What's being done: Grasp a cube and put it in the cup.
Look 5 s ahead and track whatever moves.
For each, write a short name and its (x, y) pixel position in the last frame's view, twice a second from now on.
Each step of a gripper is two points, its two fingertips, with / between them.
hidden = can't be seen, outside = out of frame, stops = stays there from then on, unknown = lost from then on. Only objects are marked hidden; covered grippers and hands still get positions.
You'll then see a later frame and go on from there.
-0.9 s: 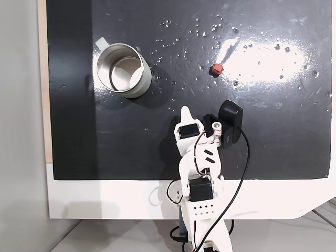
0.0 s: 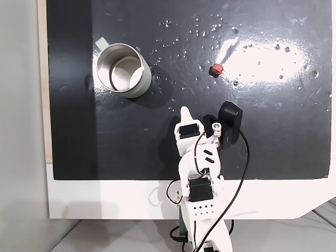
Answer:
gripper: (188, 108)/(188, 108) (197, 106)/(197, 106) (211, 82)/(211, 82) (220, 68)/(220, 68) (218, 69)/(218, 69) (215, 73)/(215, 72) (217, 74)/(224, 59) (215, 80)/(222, 65) (216, 81)/(222, 66) (216, 79)/(222, 65) (216, 79)/(219, 73)

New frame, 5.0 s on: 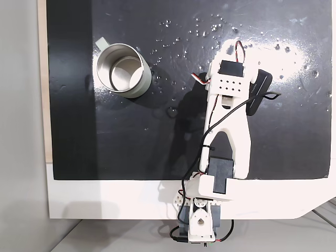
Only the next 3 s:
gripper: (216, 79)/(219, 73) (216, 70)/(219, 63) (215, 66)/(218, 59) (187, 49)/(189, 41) (135, 53)/(133, 45) (126, 68)/(123, 61) (126, 68)/(117, 49)

